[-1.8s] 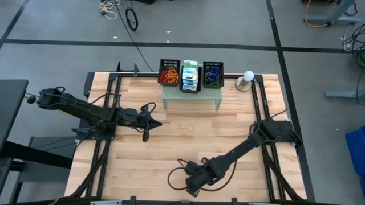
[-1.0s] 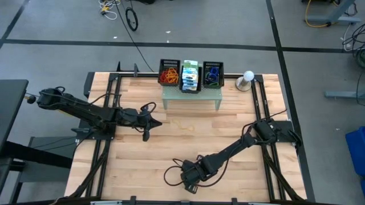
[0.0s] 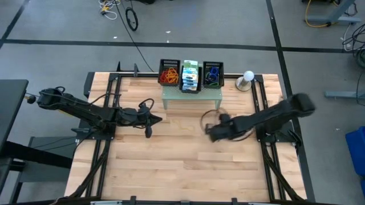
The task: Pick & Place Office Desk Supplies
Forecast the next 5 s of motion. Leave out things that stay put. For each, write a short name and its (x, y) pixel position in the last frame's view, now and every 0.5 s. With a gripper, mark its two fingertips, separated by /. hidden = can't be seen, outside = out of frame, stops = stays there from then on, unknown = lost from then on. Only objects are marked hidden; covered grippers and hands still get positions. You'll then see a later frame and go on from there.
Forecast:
robot's left gripper: (162, 119)/(162, 120) (162, 116)/(162, 116) (161, 114)/(161, 114) (161, 114)/(161, 115) (163, 120)/(163, 120) (165, 125)/(165, 126) (179, 129)/(179, 130) (185, 128)/(186, 133) (189, 130)/(189, 130) (186, 135)/(186, 135) (179, 137)/(179, 137)
robot's right gripper: (213, 133)/(213, 133) (240, 102)/(240, 102) (231, 70)/(231, 70) (213, 70)/(214, 70) (211, 73)/(216, 71) (219, 94)/(220, 93) (227, 96)/(228, 95) (227, 94)/(227, 93) (223, 108)/(224, 108) (207, 129)/(208, 126) (193, 129)/(196, 125)

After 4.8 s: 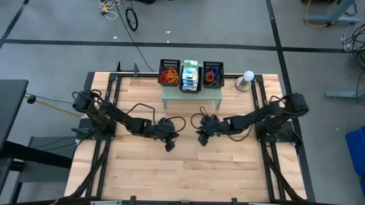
yellow rubber band: (181, 132) (182, 131) (183, 131) (185, 130) (185, 129) (184, 128) (172, 120) (172, 98) (172, 76) (173, 69) (173, 70)
robot's left gripper: (179, 135)/(179, 135) (178, 137)/(178, 137) (178, 131)/(179, 132) (180, 125)/(182, 132) (183, 122)/(185, 129) (183, 126)/(183, 126) (173, 118)/(173, 119) (165, 73)/(165, 73) (165, 57)/(165, 57) (165, 64)/(168, 65) (157, 67)/(162, 70)
robot's right gripper: (196, 132)/(199, 128) (191, 128)/(193, 125) (192, 128)/(192, 128) (190, 126)/(190, 126) (187, 127)/(187, 127) (187, 127)/(187, 127) (186, 127)/(188, 122) (187, 124)/(187, 124) stops

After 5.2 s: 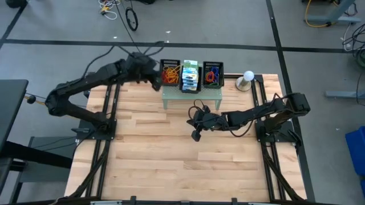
robot's left gripper: (159, 71)/(161, 73) (173, 72)/(173, 72) (170, 72)/(170, 72) (166, 68)/(166, 68) (168, 69)/(168, 70) (166, 102)/(166, 102) (151, 102)/(151, 102) (144, 98)/(144, 98) (143, 99)/(143, 100) (143, 96)/(143, 97) (140, 100)/(141, 101)
robot's right gripper: (187, 122)/(187, 122) (187, 116)/(187, 116) (187, 116)/(187, 116) (187, 116)/(187, 116) (191, 113)/(191, 113) (207, 118)/(207, 118) (230, 108)/(230, 108) (243, 102)/(243, 101) (242, 98)/(242, 97) (237, 100)/(237, 99) (235, 99)/(236, 98)

